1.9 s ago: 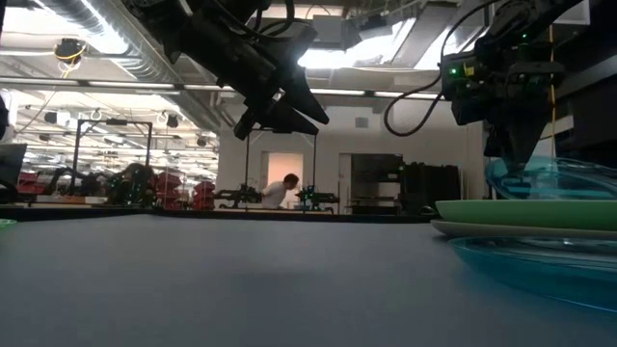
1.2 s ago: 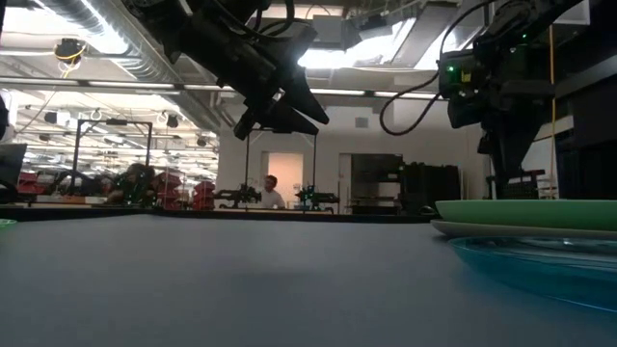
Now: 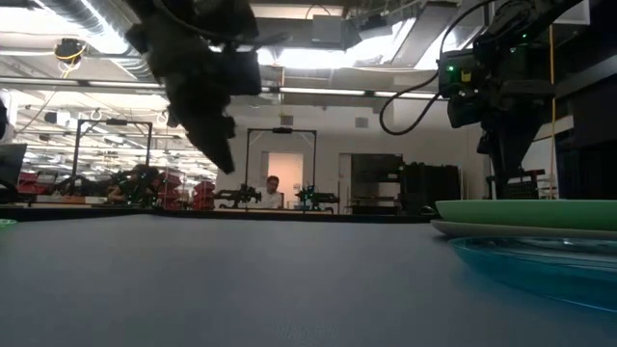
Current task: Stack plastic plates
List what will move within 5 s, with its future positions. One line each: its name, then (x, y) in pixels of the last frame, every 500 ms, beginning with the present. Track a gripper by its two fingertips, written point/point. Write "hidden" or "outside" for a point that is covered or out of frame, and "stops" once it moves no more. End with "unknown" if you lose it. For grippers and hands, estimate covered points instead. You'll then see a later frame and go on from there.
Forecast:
translucent green plastic plate: (4, 227) (4, 227) (4, 227) (4, 227) (4, 227) (4, 227) (4, 227) (5, 227) (14, 232) (114, 205) (260, 182)
robot's left gripper: (233, 172)/(230, 165) (121, 165)/(110, 159) (82, 167)/(65, 162) (39, 162)/(11, 156) (30, 185)/outside (9, 224)/outside outside outside outside (159, 176)/(159, 176) (232, 160)/(232, 160)
robot's right gripper: (507, 175)/(500, 185) (507, 175)/(500, 185) (507, 175)/(500, 185) (507, 175)/(500, 185) (507, 175)/(500, 185) (507, 175)/(500, 185) (507, 175)/(500, 185) (507, 175)/(500, 185) (507, 175)/(500, 185) (480, 165)/(477, 178) (434, 152)/(435, 164)

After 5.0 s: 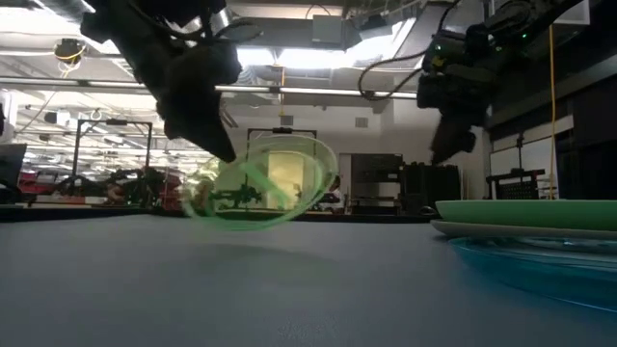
translucent green plastic plate: (260, 182) (302, 152) (309, 140) (313, 135) (316, 134) (319, 133) (327, 131) (335, 129) (356, 125) (467, 120) (551, 140)
robot's left gripper: (232, 160)/(232, 160) (260, 139)/(260, 139) (266, 131)/(266, 131) (277, 116)/(277, 116) (278, 115)/(278, 115) (278, 115)/(278, 115) (278, 115)/(278, 115) (276, 116)/(282, 112) (278, 118)/(287, 109) stops
robot's right gripper: (434, 152)/(435, 164) (377, 107)/(379, 122) (354, 101)/(359, 113) (354, 102)/(359, 113) (349, 112)/(352, 118) (347, 131)/(347, 132) (347, 132)/(347, 132) (348, 133)/(348, 133) (379, 120)/(379, 120) (483, 106)/(483, 106) (563, 124)/(563, 124)

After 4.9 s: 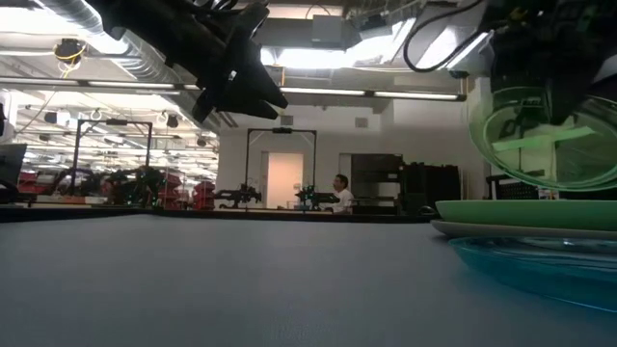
translucent green plastic plate: (550, 139) (556, 145) (563, 155) (567, 165) (569, 172) (566, 179) (564, 186) hidden hidden hidden hidden
robot's right gripper: (558, 123)/(558, 123) (569, 127)/(569, 127) (573, 135)/(573, 135) (571, 150)/(571, 150) (573, 150)/(569, 155) (575, 149)/(570, 157) (573, 150)/(563, 163) (549, 166)/(542, 170) (519, 163)/(514, 167) (463, 120)/(457, 136) (476, 100)/(461, 119)

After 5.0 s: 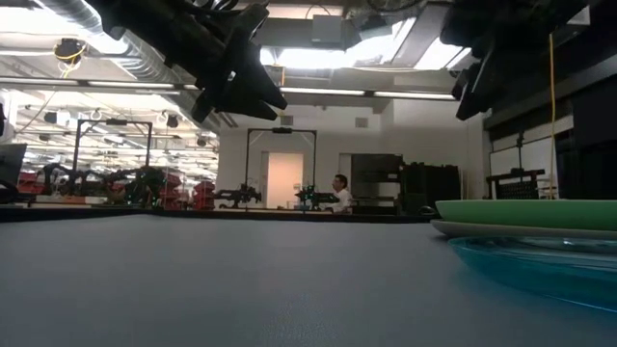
translucent blue plastic plate: (559, 269) (559, 269) (559, 269) (559, 269) (559, 269) (559, 269) (559, 269) (559, 269) (557, 272) (551, 266) (535, 194)
robot's right gripper: (476, 100)/(461, 119) (475, 82)/(450, 104) (493, 144)/(460, 159) (450, 171)/(422, 183) (481, 186)/(442, 198) (489, 200)/(449, 205) (518, 267)/(471, 263) (524, 272)/(479, 269) (514, 273)/(488, 271) (503, 270)/(501, 270) (481, 187)/(480, 187)

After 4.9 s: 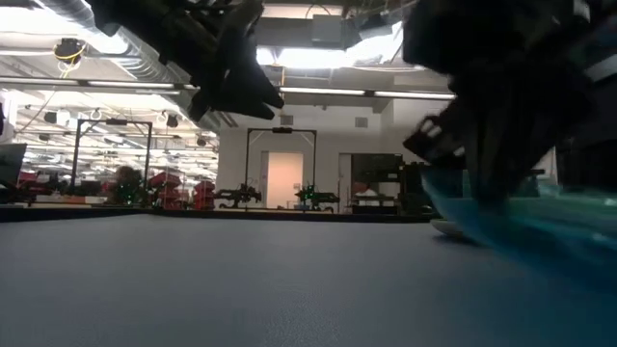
translucent blue plastic plate: (540, 229) (516, 50) hidden hidden hidden (550, 96) (552, 132) (554, 168) (555, 194) (553, 200) hidden
robot's left gripper: (275, 116)/(282, 107) (266, 41)/(268, 26) outside outside outside stops
robot's right gripper: (485, 210)/(485, 210) (458, 94)/(458, 94) outside outside (498, 14)/(498, 14) (492, 101)/(492, 101) (503, 168)/(503, 168) (502, 188)/(502, 188) (500, 191)/(498, 192) (501, 193)/(496, 196) (495, 196)/(491, 198)

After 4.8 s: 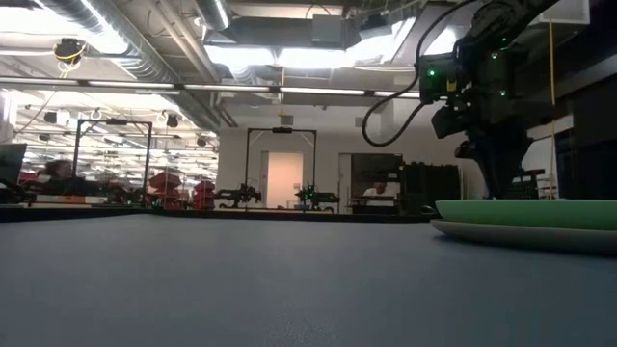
robot's left gripper: outside outside outside (173, 1)/outside (164, 41)/(159, 32) (157, 56)/(152, 49) (160, 54)/(155, 49) (166, 68)/(163, 65) (167, 76)/(165, 73) stops
robot's right gripper: (499, 196)/(494, 197) (489, 192)/(484, 193) (479, 126)/(474, 128) (475, 78)/(470, 81) (484, 82)/(479, 86) (488, 82)/(482, 86) (480, 85)/(474, 89) (483, 81)/(476, 86) (477, 90)/(472, 95) (484, 84)/(478, 88) (500, 85)/(492, 89)

